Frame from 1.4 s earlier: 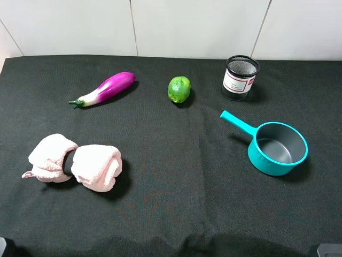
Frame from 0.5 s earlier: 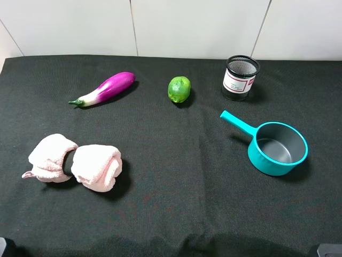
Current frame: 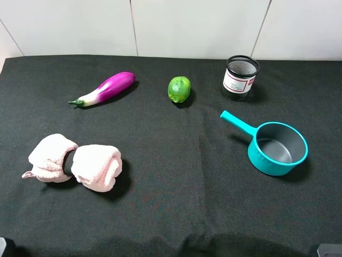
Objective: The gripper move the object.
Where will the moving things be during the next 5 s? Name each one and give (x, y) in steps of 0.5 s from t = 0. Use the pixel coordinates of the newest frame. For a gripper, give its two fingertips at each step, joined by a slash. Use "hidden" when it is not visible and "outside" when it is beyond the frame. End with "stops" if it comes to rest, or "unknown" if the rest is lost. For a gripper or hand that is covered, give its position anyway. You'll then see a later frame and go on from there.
black robot gripper: outside outside outside outside outside (71, 75)/(59, 55) (91, 83)/(79, 65) (105, 91)/(93, 73) (111, 96)/(99, 78) (115, 98)/(104, 81) (114, 98)/(105, 83)

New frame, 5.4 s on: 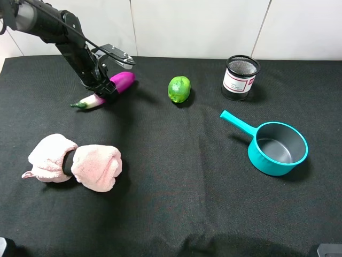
purple eggplant: (106, 92) (107, 91) (106, 82) (106, 75) (107, 67) (117, 72) (141, 92) (164, 113) (182, 136) (197, 161) (210, 172)
black robot gripper: (114, 100)/(106, 87) (114, 99)/(107, 87) (113, 92)/(105, 79) (115, 86)/(106, 72) (117, 81)/(106, 66) (129, 87)/(115, 72) (152, 107)/(136, 93) (175, 128)/(157, 114) (193, 150)/(174, 137) (210, 173)/(189, 161) (221, 182)/(202, 171)

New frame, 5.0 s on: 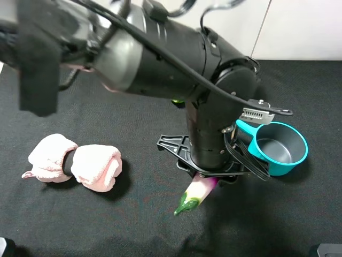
black robot gripper: (222, 183)/(203, 172) (226, 179)/(208, 170) (226, 178)/(209, 168) (231, 179)/(202, 166) (235, 180)/(197, 165) (237, 179)/(192, 163) (238, 172)/(181, 155) (228, 165)/(157, 138) (190, 149)/(108, 114) (140, 124)/(45, 86) (82, 117)/(1, 73)

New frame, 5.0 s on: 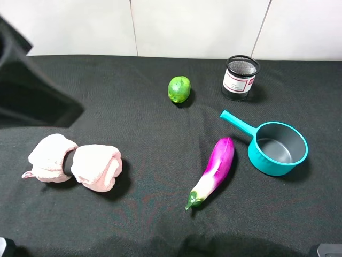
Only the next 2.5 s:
black robot gripper: (76, 120)/(0, 75) (13, 105)/(0, 67) outside outside outside outside

